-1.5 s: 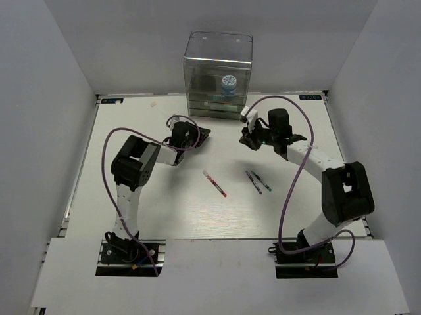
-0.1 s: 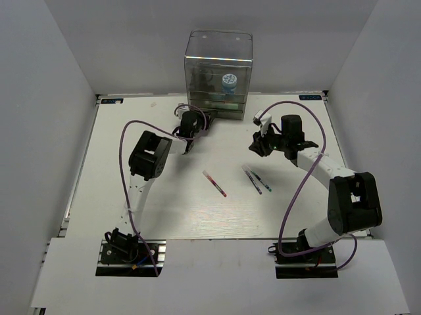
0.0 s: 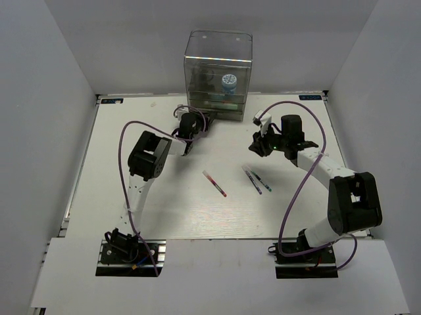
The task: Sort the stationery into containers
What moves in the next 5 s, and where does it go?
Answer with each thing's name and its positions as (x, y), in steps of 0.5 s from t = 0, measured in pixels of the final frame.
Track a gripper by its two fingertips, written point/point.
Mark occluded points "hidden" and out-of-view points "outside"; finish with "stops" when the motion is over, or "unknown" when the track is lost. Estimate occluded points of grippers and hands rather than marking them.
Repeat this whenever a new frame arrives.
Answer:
clear plastic drawer: (216, 110) (215, 115) (213, 121) stops
green pen: (259, 179) (259, 179) (259, 179) (259, 178) (259, 178) (259, 171) (228, 119) (216, 117) (216, 127) stops
robot's left gripper: (215, 113)/(215, 113) (212, 128)/(212, 126) (208, 137)/(213, 126) (192, 138)/(206, 130) (162, 170)/(179, 160) (173, 177)/(186, 166) (185, 177)/(195, 167) (193, 178)/(204, 169) (202, 184)/(214, 176) (206, 186)/(210, 183) (211, 180)/(211, 179)
robot's right gripper: (249, 147)/(252, 144) (248, 150)/(253, 144) (251, 159)/(253, 155) (253, 176)/(256, 172) (254, 178)/(257, 174) (255, 169)/(255, 168) (229, 123)/(229, 122) (213, 117)/(214, 116) (221, 126)/(224, 117) (239, 149)/(247, 133) (242, 173)/(249, 156)

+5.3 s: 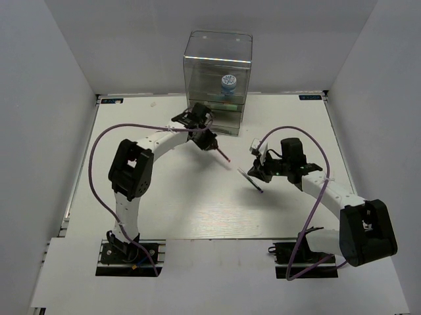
clear plastic drawer: (213, 122) (213, 122) (213, 122) (213, 122) (213, 122) (213, 122) (213, 122) (213, 122) (213, 122) (214, 121) (215, 113)
green pen: (216, 130) (216, 130) (216, 130) (216, 130) (216, 130) (216, 130) (216, 130) (216, 130) (216, 130) (216, 129) (217, 121)
red pen: (218, 150) (214, 130) (214, 119) (217, 119) (217, 119) (217, 119) (217, 119) (217, 119) (217, 119) (217, 118) hidden
purple pen: (251, 180) (251, 180) (251, 180) (251, 180) (250, 170) (233, 129) (224, 122) (220, 119) (220, 119) hidden hidden
robot's left gripper: (215, 147)/(215, 147) (213, 112)/(213, 111) (210, 119)/(213, 110) (200, 123)/(207, 113) (179, 158)/(191, 150) (173, 175)/(184, 167) (172, 179)/(183, 171) (171, 180)/(182, 172) stops
robot's right gripper: (247, 173)/(248, 172) (248, 182)/(252, 174) (250, 184)/(255, 174) (248, 184)/(253, 175) (252, 178)/(252, 178) (235, 129)/(235, 129) (222, 107)/(222, 106) (217, 114)/(217, 113) (213, 130)/(213, 130) (222, 137)/(222, 137) (227, 123)/(227, 123)

